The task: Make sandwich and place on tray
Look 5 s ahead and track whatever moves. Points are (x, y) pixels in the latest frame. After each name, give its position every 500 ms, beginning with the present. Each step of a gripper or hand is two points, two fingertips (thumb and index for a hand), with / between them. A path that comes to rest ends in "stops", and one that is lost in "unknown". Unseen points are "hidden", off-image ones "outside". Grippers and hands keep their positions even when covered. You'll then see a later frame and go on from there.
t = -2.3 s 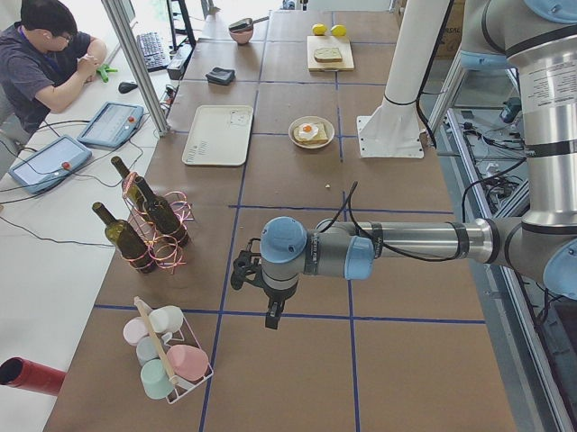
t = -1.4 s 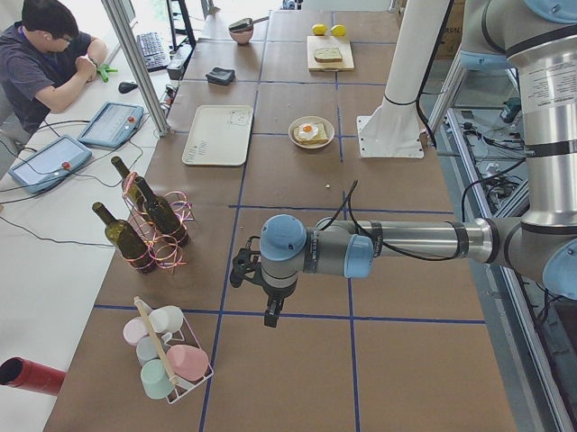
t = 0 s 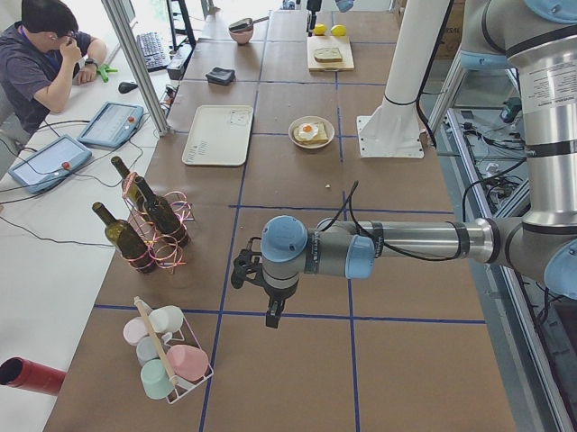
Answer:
plain bread slice: (328, 55) (328, 55) (328, 55) (328, 55) (327, 55) (323, 56) (320, 57) (312, 80) (305, 105) (307, 118) (312, 127)
hand on the left: (68, 41)/(72, 37) (68, 42)/(71, 38) (67, 43)/(70, 39) (73, 44)/(78, 40) (79, 46)/(84, 45) (83, 51)/(89, 52) (88, 57)/(95, 59) (88, 58)/(94, 61) stops
robot's right gripper: (309, 42)/(308, 38) (317, 52)/(315, 48) (320, 55)/(318, 52) (321, 57)/(319, 54) (320, 56)/(320, 56) (321, 54)/(320, 54) (313, 53)/(313, 53) (296, 64)/(296, 64) (292, 94)/(292, 94) (304, 115)/(304, 115) (305, 119)/(305, 119)

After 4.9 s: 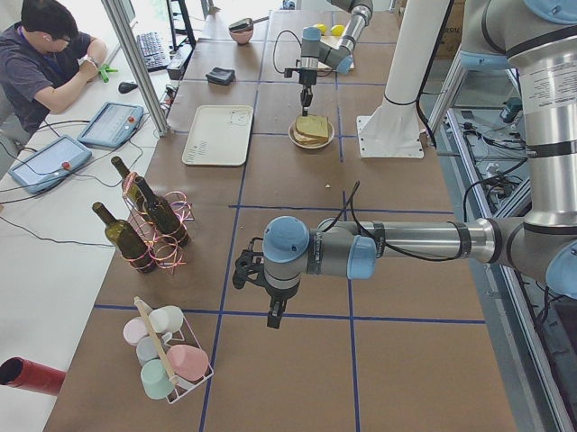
robot's left gripper: (276, 321)/(285, 288) (276, 321)/(285, 288) (275, 320)/(284, 288) (260, 300)/(273, 270) (216, 260)/(236, 234) (215, 217)/(238, 195) (247, 186)/(263, 165) (282, 166)/(288, 146) (303, 155)/(302, 140) (310, 153)/(309, 143) (313, 152)/(312, 145)
robot's right gripper: (305, 119)/(305, 119) (304, 121)/(304, 121) (295, 107)/(293, 104) (278, 71)/(276, 65) (283, 34)/(278, 26) (301, 12)/(299, 4) (305, 8)/(303, 1) stops

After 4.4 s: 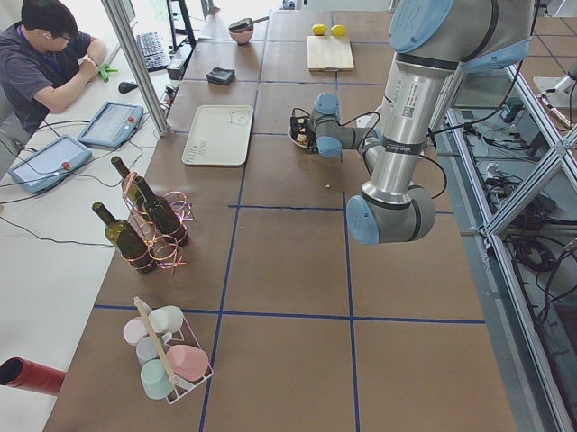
plain bread slice: (312, 127) (312, 126) (312, 125) (294, 122) (271, 118) (248, 114) (224, 117) (216, 119) stops
round white plate: (311, 132) (311, 131) (311, 131) (293, 127) (272, 123) (250, 120) (226, 123) (218, 125) stops
bread slice with fried egg: (310, 133) (310, 132) (310, 132) (292, 128) (271, 124) (249, 121) (225, 124) (217, 126) stops
robot's left gripper: (308, 153)/(308, 143) (312, 152)/(312, 145) (313, 149)/(313, 146) (310, 142)/(310, 141) (297, 137)/(297, 136) (262, 136)/(261, 135) (231, 137)/(231, 136) (223, 141)/(222, 139) (212, 143)/(212, 133) (208, 147)/(212, 129) (214, 165)/(225, 148)

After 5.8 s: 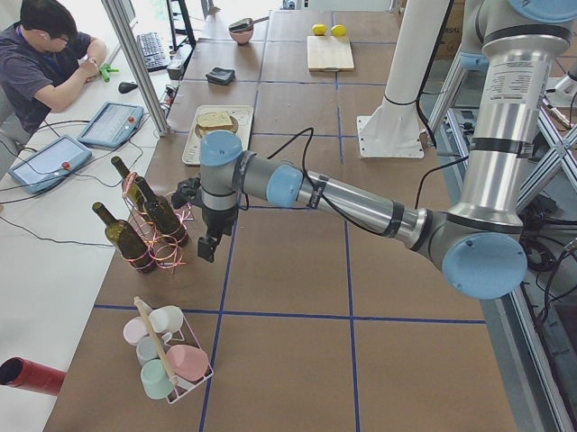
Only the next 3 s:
hand on the left: (89, 61)/(96, 64) (97, 63)/(105, 67) (106, 65)/(115, 70) stops
hand on the right: (87, 74)/(88, 80) (82, 75)/(82, 82) (77, 76)/(75, 83) stops
robot's left gripper: (211, 261)/(228, 237) (264, 325)/(271, 291) (270, 330)/(276, 295) (266, 331)/(274, 296) (269, 333)/(277, 299) (274, 340)/(280, 305) (275, 340)/(281, 305)

